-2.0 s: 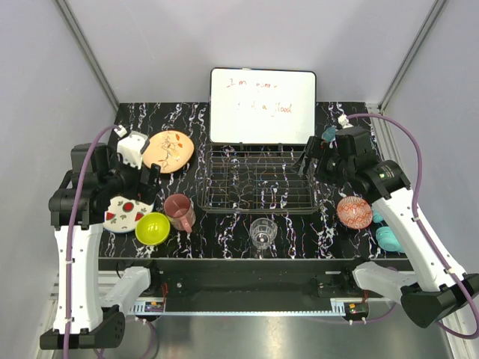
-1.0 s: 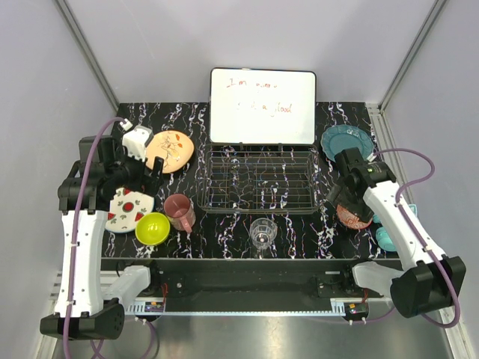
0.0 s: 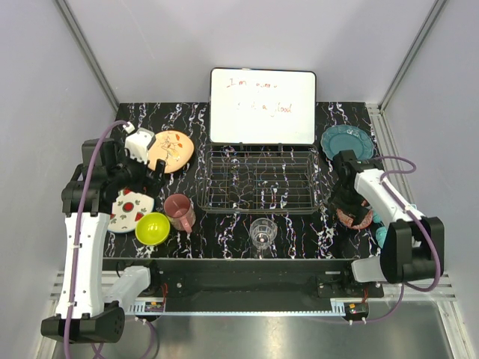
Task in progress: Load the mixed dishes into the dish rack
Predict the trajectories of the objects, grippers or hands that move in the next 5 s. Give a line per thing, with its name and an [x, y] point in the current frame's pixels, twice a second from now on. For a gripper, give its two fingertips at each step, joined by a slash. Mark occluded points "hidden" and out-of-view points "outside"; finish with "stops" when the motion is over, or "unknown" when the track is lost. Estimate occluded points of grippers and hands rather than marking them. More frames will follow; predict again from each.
red and blue patterned bowl: [354, 212] [354, 212] [354, 212] [354, 211] [342, 197] [282, 149] [242, 149] [216, 156] [219, 161] stops
robot's left gripper: [138, 171]/[165, 183] [139, 172]/[165, 184] [139, 172]/[165, 185] [138, 172]/[164, 185] [138, 172]/[164, 185] [138, 170]/[165, 182] [139, 170]/[165, 181] [139, 172]/[165, 183] [139, 172]/[165, 184] [139, 173]/[165, 185] [123, 193]/[150, 205]
robot's right gripper: [332, 213]/[353, 226] [333, 202]/[353, 214] [334, 203]/[348, 212] [338, 209]/[344, 214] [340, 187]/[340, 187] [283, 138]/[283, 138] [212, 138]/[212, 138] [209, 147]/[209, 147] [213, 155]/[213, 155] [213, 155]/[221, 161] [220, 144]/[233, 144]

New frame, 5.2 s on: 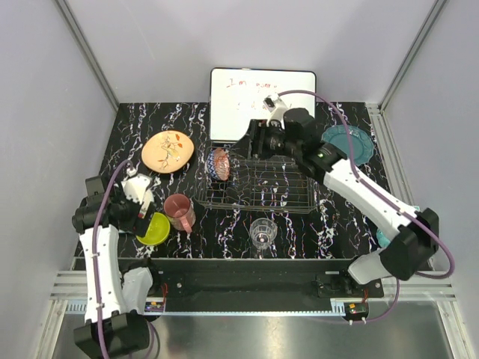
lime green bowl: [153, 228] [153, 228] [155, 231] [155, 231] [153, 229] [148, 187] [159, 169] hidden [213, 185] hidden [214, 184]
robot's left gripper: [122, 218]/[147, 229] [133, 228]/[152, 237] [143, 230]/[150, 233] [143, 228]/[155, 232] [144, 228]/[144, 228] [131, 170]/[131, 170] [164, 149]/[164, 149] [190, 161]/[190, 161] [200, 174]/[200, 174] [198, 171]/[198, 171] [205, 180]/[205, 180]
robot's right gripper: [230, 149]/[244, 148] [246, 160]/[261, 158] [248, 161]/[262, 159] [251, 165]/[265, 163] [254, 163]/[267, 162] [256, 166]/[268, 165] [272, 166]/[283, 166] [274, 169]/[286, 169] [280, 168]/[292, 169] stops

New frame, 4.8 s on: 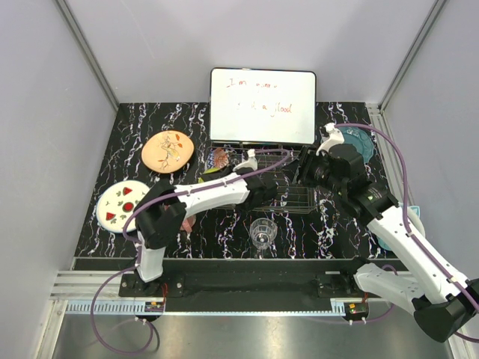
lime green bowl: [213, 182] [214, 186] hidden [216, 191] [216, 191] [216, 191] [216, 191] [214, 190] [211, 183] [211, 182] [214, 187]
robot's left gripper: [203, 176]/[203, 176] [203, 181]/[207, 184] [198, 171]/[212, 186] [126, 141]/[159, 149] [116, 161]/[148, 167] [115, 163]/[146, 169] [115, 163]/[146, 168] [112, 164]/[144, 168] [111, 167]/[143, 171] stops
robot's right gripper: [281, 169]/[292, 170] [279, 170]/[295, 172] [275, 170]/[294, 173] [254, 168]/[270, 175] [200, 182]/[211, 196] [197, 177]/[208, 192] [205, 181]/[217, 195] [205, 179]/[216, 191] [206, 178]/[212, 184] [206, 177]/[206, 177] [209, 182]/[209, 182]

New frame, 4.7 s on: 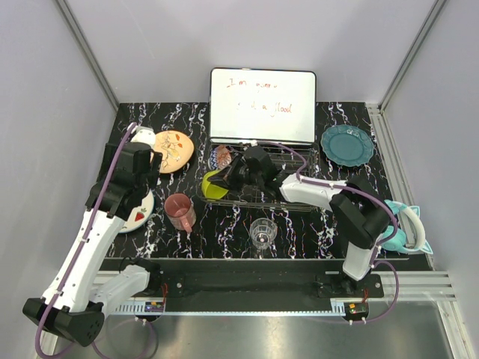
red and blue patterned bowl: [221, 161] [218, 164] [215, 167] [213, 170] stops
lime green bowl: [215, 185] [214, 189] [213, 194] [212, 198] stops
robot's left gripper: [110, 169]/[142, 174] [111, 169]/[143, 174] [112, 170]/[143, 175] [113, 169]/[144, 174] [113, 168]/[145, 174] [125, 161]/[155, 168] [124, 158]/[154, 164] [123, 157]/[153, 164] [122, 159]/[152, 166] stops
robot's right gripper: [210, 180]/[210, 180] [205, 185]/[205, 185] [211, 194]/[211, 195] [214, 199]/[222, 206] [254, 158]/[277, 163] [341, 158]/[359, 177] [345, 161]/[353, 183] [345, 161]/[348, 181] [347, 158]/[348, 175] [348, 161]/[349, 168] [351, 159]/[351, 159]

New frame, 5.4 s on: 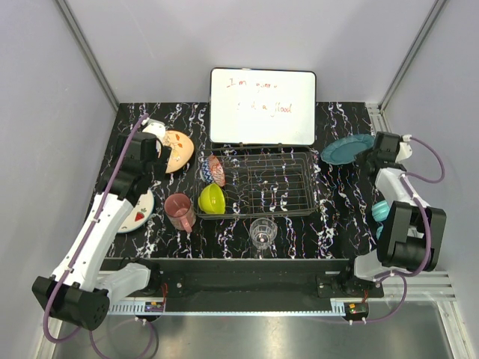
red and blue patterned bowl: [213, 171] [213, 171] [213, 171] [213, 171] [213, 171] [213, 171] [213, 171] [213, 167] [213, 162] stops
lime green bowl: [212, 199] [212, 199] [212, 199] [212, 199] [212, 199] [212, 199] [212, 198] [212, 195] [211, 189] stops
teal scalloped plate: [348, 149] [346, 135] [311, 114] [280, 144] [267, 155] [258, 159] [253, 160] [251, 158] [252, 155] [248, 153] [242, 151]
wire dish rack: [256, 182] [256, 182] [256, 182] [256, 182] [256, 182] [256, 182] [256, 182] [255, 179] [255, 175] stops
robot's left gripper: [122, 160]/[152, 167] [122, 161]/[152, 167] [123, 164]/[152, 171] [124, 167]/[153, 174] [124, 170]/[153, 177] [123, 172]/[152, 179] stops
robot's right gripper: [358, 158]/[358, 158] [358, 137]/[358, 137] [329, 111]/[329, 111] [284, 132]/[284, 132] [264, 143]/[264, 143] [252, 149]/[252, 149] [241, 149]/[241, 149] [241, 143]/[241, 143] [242, 140]/[242, 140] [236, 140]/[237, 134] [220, 146]/[222, 135]

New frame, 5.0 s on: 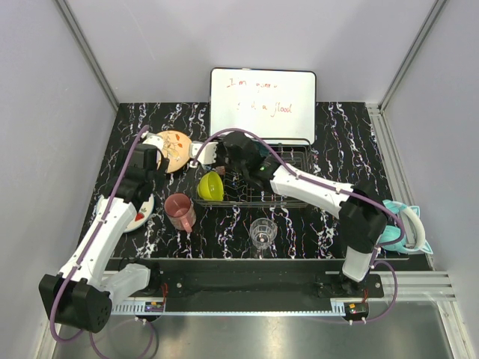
peach floral plate: [168, 151] [168, 151] [168, 151] [168, 151] [168, 151] [172, 150] [176, 150] [160, 169] [156, 157] [156, 149] [169, 150]
robot's left gripper: [122, 175]/[150, 180] [120, 171]/[149, 176] [120, 164]/[145, 163] [131, 161]/[152, 156] [141, 159]/[158, 152] [151, 157]/[155, 155] [155, 156]/[156, 156] [136, 170]/[137, 170] [134, 159]/[134, 159] [136, 140]/[136, 140] [153, 133]/[154, 133]
robot's right gripper: [220, 146]/[222, 135] [210, 132]/[223, 106] [179, 114]/[203, 94] [191, 148]/[212, 129] [195, 141]/[218, 123] [201, 141]/[224, 124] [203, 141]/[225, 125] [208, 147]/[231, 131] [214, 158]/[237, 142] [218, 153]/[242, 138] [245, 123]/[275, 112]

